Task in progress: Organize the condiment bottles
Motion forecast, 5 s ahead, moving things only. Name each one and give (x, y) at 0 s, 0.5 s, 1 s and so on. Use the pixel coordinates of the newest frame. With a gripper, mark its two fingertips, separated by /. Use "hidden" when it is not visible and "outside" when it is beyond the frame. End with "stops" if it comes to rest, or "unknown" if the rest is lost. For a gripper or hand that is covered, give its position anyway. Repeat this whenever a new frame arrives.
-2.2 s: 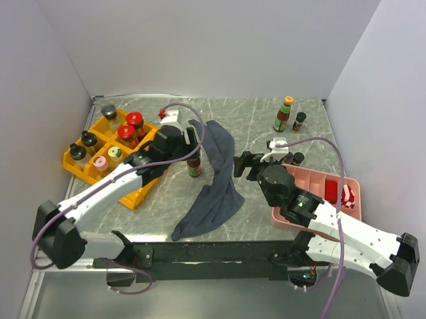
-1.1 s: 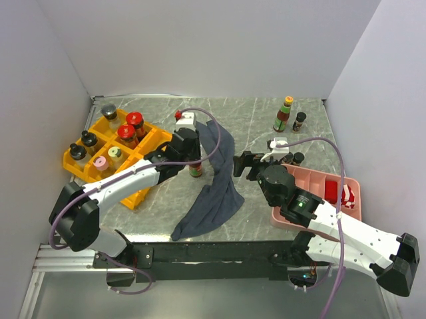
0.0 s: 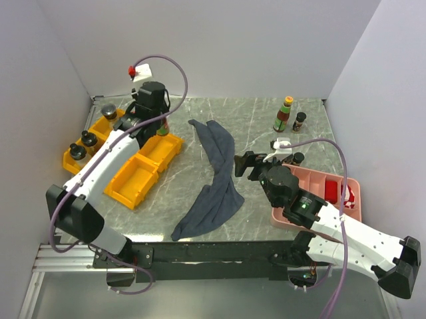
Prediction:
yellow-capped sauce bottle: (160, 120) (161, 127) (161, 136) stops
yellow-capped sauce bottle: (283, 115) (283, 115) (283, 115) (283, 115) (283, 115) hidden hidden (283, 115) (283, 115) (275, 120) (252, 131)
robot's left gripper: (152, 103)/(160, 101) (152, 109)/(160, 106) (155, 122)/(162, 120) (152, 120)/(169, 115) (144, 112)/(167, 104) (152, 146)/(172, 142) (154, 153)/(174, 150) (150, 152)/(169, 150) (148, 151)/(167, 148) (145, 152)/(165, 149) (134, 147)/(154, 144)
robot's right gripper: (236, 155)/(259, 155) (235, 156)/(259, 155) (235, 157)/(258, 156) (235, 157)/(258, 155) (234, 159)/(258, 158) (234, 140)/(258, 142) (274, 108)/(295, 116) (283, 103)/(300, 109) (281, 100)/(294, 103) (279, 102)/(288, 103) (255, 108)/(264, 108)

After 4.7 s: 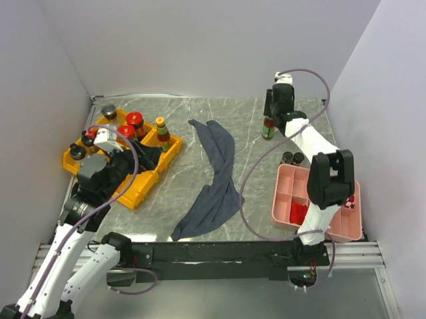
yellow-capped sauce bottle: (270, 122) (237, 139) (207, 158) (194, 167) (192, 169) (192, 169) (192, 169) (192, 169) (193, 168) (192, 168) (184, 162)
robot's left gripper: (141, 150)/(161, 147) (127, 149)/(147, 145) (125, 147)/(146, 144) (125, 147)/(146, 144) (124, 148)/(146, 144) (130, 147)/(151, 143) (167, 152)/(186, 151) (185, 157)/(199, 158) (189, 153)/(200, 154) (190, 153)/(198, 154) (182, 146)/(191, 146)
robot's right gripper: (268, 107)/(277, 107) (240, 115)/(249, 114) (197, 147)/(205, 143) (185, 159)/(193, 154) (179, 161)/(196, 150) (205, 139)/(230, 135) (234, 152)/(258, 154) stops

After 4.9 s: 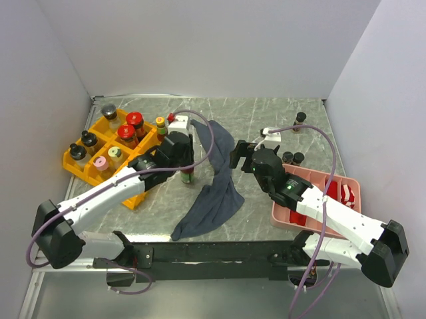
yellow-capped sauce bottle: (187, 167) (169, 141) (156, 137) (144, 133) (148, 135) (151, 140) stops
robot's left gripper: (184, 151)/(192, 151) (165, 124)/(174, 124) (136, 115)/(145, 113) (135, 116)/(143, 114) (139, 119)/(147, 117) (142, 123)/(150, 121) (144, 127)/(154, 125) (133, 121)/(156, 113) (140, 129)/(163, 124) (140, 143)/(163, 141) (136, 146)/(160, 145)
robot's right gripper: (232, 152)/(254, 154) (232, 151)/(255, 153) (234, 151)/(257, 153) (234, 151)/(257, 153) (234, 151)/(257, 153) (235, 151)/(258, 153) (235, 150)/(258, 152) (235, 151)/(258, 153) (240, 146)/(264, 151) (274, 121)/(294, 131) (291, 110)/(309, 120)

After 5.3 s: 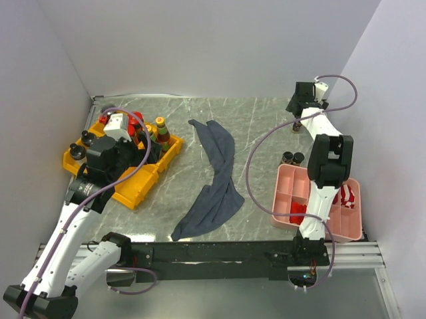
small black-capped spice jar: (299, 122) (291, 121) (276, 122) (229, 137) (206, 148) (201, 155) (195, 163) (190, 170) (186, 175) stops
robot's left gripper: (138, 146)/(161, 145) (137, 146)/(160, 145) (137, 147)/(160, 146) (127, 146)/(151, 143) (115, 146)/(139, 141) (113, 146)/(138, 141) (113, 146)/(137, 140) (115, 146)/(138, 141) (151, 146)/(170, 145) (173, 157)/(193, 158) (179, 163)/(200, 164)
robot's right gripper: (295, 110)/(313, 120) (297, 114)/(306, 117) (276, 107)/(286, 109) (227, 122)/(238, 122) (188, 154)/(198, 151) (181, 169)/(191, 164) (176, 173)/(192, 166) (178, 158)/(200, 149) (216, 144)/(229, 145) (219, 146)/(228, 146) (224, 145)/(235, 144)

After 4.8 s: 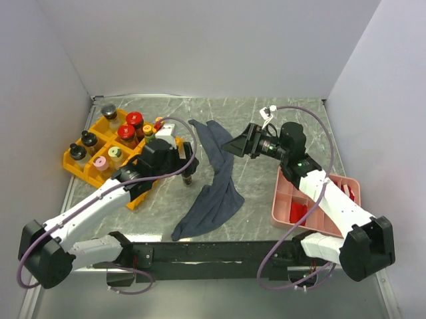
small black-capped spice jar: (186, 175) (187, 175) (188, 175) (195, 194) hidden hidden hidden hidden (160, 187) stops
robot's left gripper: (176, 160)/(197, 162) (179, 166)/(197, 167) (184, 166)/(190, 166) (180, 163)/(189, 163) (183, 189)/(198, 190) (166, 193)/(183, 191) (156, 186)/(173, 184) (157, 163)/(175, 157) (136, 164)/(155, 157) (133, 171)/(153, 164) (126, 173)/(145, 165)
robot's right gripper: (222, 146)/(231, 146) (228, 144)/(240, 143) (229, 143)/(243, 143) (230, 143)/(243, 143) (232, 144)/(246, 145) (232, 144)/(246, 145) (230, 146)/(243, 148) (202, 163)/(212, 172) (170, 173)/(178, 182) (160, 174)/(168, 184) (158, 175)/(166, 184)

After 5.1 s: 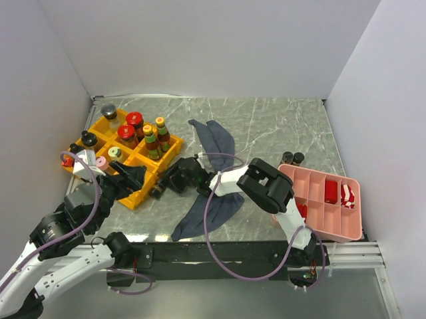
small black-capped spice jar: (160, 187) (174, 183) hidden hidden hidden hidden hidden (136, 165) (137, 167) stops
robot's left gripper: (126, 173)/(145, 166) (132, 172)/(152, 166) (166, 172)/(186, 171) (177, 170)/(189, 170) (178, 168)/(188, 169) (154, 152)/(166, 151) (136, 162)/(147, 161) (132, 168)/(142, 167) (132, 172)/(142, 171) (132, 172)/(143, 172) (127, 172)/(144, 171)
robot's right gripper: (159, 175)/(166, 184) (172, 178)/(176, 185) (190, 153)/(190, 160) (192, 155)/(191, 163) (189, 151)/(188, 168) (202, 147)/(211, 158) (218, 145)/(232, 152) (222, 148)/(237, 154) stops

